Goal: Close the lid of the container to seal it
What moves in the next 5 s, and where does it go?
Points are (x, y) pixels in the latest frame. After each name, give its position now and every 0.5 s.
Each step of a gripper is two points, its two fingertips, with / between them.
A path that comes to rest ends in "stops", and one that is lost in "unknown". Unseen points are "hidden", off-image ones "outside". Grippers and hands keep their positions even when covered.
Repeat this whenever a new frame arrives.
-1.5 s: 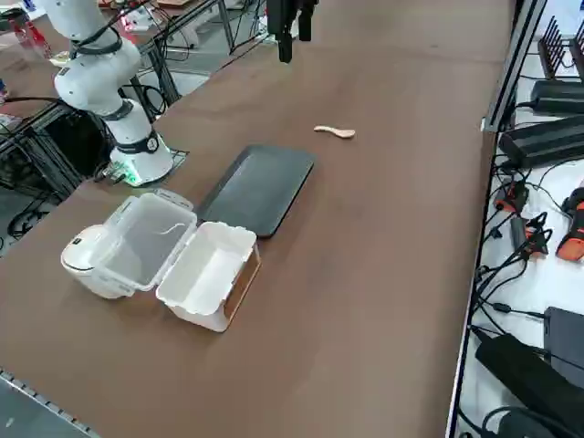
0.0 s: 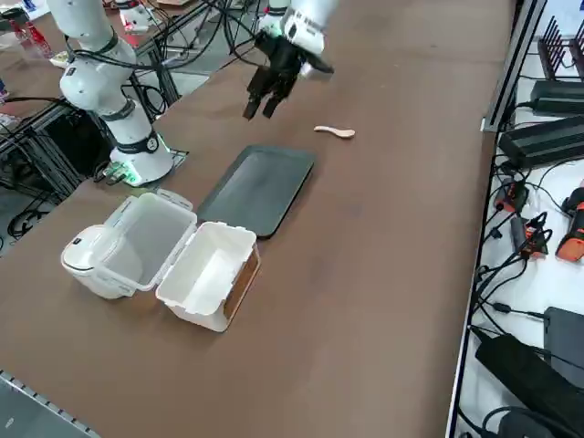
translucent plastic container lid: (146, 240) (146, 240) (146, 240) (145, 241) (141, 243) (137, 246) (141, 240) (142, 239) (142, 239) (169, 248) (197, 257)
gripper: (246, 118)/(265, 118) (217, 150)/(228, 155) (202, 173)/(203, 174) (176, 193)/(177, 194) (162, 205)/(162, 206) (153, 213)/(153, 214) (152, 223)/(152, 223) (152, 227)/(152, 227) (155, 227)/(155, 227) (162, 221)/(162, 221) (170, 211)/(170, 212)

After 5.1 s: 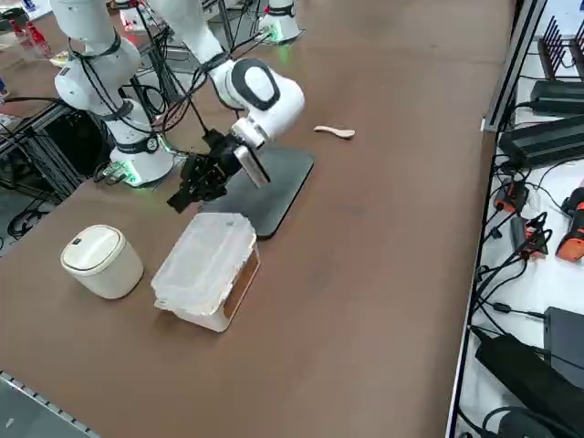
gripper: (174, 207)/(174, 207) (185, 196)/(186, 196) (190, 209)/(190, 208) (213, 228)/(213, 227) (216, 251)/(216, 250) (219, 255)/(219, 255) (223, 259)/(223, 259) (223, 260)/(223, 259) (231, 254)/(231, 254) (225, 207)/(226, 206) (226, 131)/(236, 120)

